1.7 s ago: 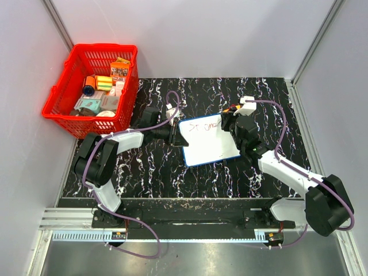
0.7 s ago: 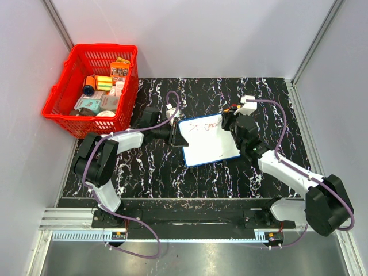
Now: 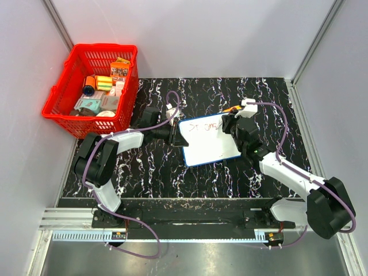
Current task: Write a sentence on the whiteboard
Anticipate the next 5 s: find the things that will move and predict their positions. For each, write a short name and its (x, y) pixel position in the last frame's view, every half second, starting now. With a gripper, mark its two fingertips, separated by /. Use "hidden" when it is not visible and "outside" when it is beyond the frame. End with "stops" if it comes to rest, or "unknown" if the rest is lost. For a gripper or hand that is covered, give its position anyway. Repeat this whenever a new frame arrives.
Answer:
red-capped marker: (227, 118) (225, 120) (228, 115) (230, 114) (229, 113) (229, 113) (231, 113) (231, 111) (228, 112) (229, 114) (232, 116)
robot's right gripper: (225, 116)/(226, 116) (222, 118)/(224, 118) (225, 112)/(227, 112) (229, 111)/(231, 111) (227, 112)/(229, 112) (227, 111)/(229, 112) (230, 111)/(232, 111) (230, 108)/(231, 108) (227, 110)/(228, 110) (227, 113)/(229, 113) (230, 115)/(232, 115)

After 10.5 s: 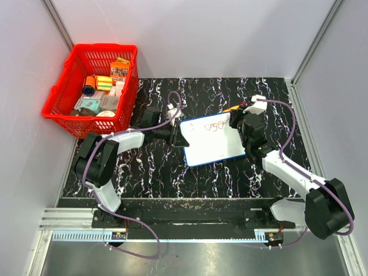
red-capped marker: (235, 113) (236, 113) (237, 113) (230, 117) (210, 134) (204, 135) (203, 135) (202, 134) (203, 133) (204, 131) (204, 130)
robot's right gripper: (233, 110)/(235, 111) (235, 110)/(237, 110) (235, 110)/(237, 110) (228, 113)/(230, 113) (206, 133)/(208, 132) (201, 131)/(203, 130) (200, 131)/(201, 130) (198, 132)/(200, 131) (201, 129)/(202, 129) (202, 127)/(204, 127) (202, 127)/(204, 126)

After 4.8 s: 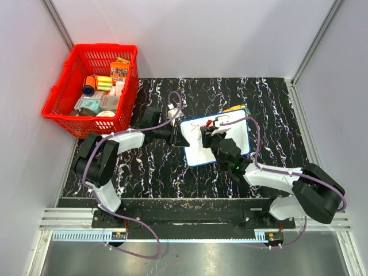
robot's right gripper: (202, 127)/(204, 126) (202, 126)/(203, 126) (201, 126)/(203, 125) (200, 126)/(202, 126) (200, 130)/(202, 130) (203, 127)/(205, 126) (214, 116)/(215, 116) (205, 124)/(207, 124) stops

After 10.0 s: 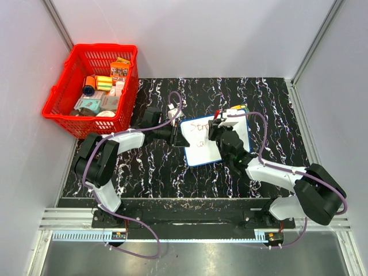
red-capped marker: (213, 124) (219, 122) (221, 122) (218, 125) (218, 125) (209, 121) (204, 122) (205, 129) (206, 128) (205, 129) (214, 125)
robot's left gripper: (188, 144)/(189, 145) (186, 144)/(189, 146) (175, 144)/(186, 151) (177, 126)/(189, 140) (205, 130)/(212, 141) (205, 134)/(205, 135) (194, 137)/(194, 138) (195, 142)/(195, 143) (196, 143)/(196, 144) (194, 133)/(199, 152) (172, 138)/(183, 141)
robot's right gripper: (211, 120)/(213, 120) (217, 117)/(219, 117) (219, 118)/(221, 118) (214, 121)/(216, 121) (211, 123)/(213, 123) (205, 123)/(217, 116) (200, 134)/(202, 128) (198, 134)/(199, 130) (198, 135)/(198, 131) (199, 129)/(199, 129) (215, 123)/(215, 123)

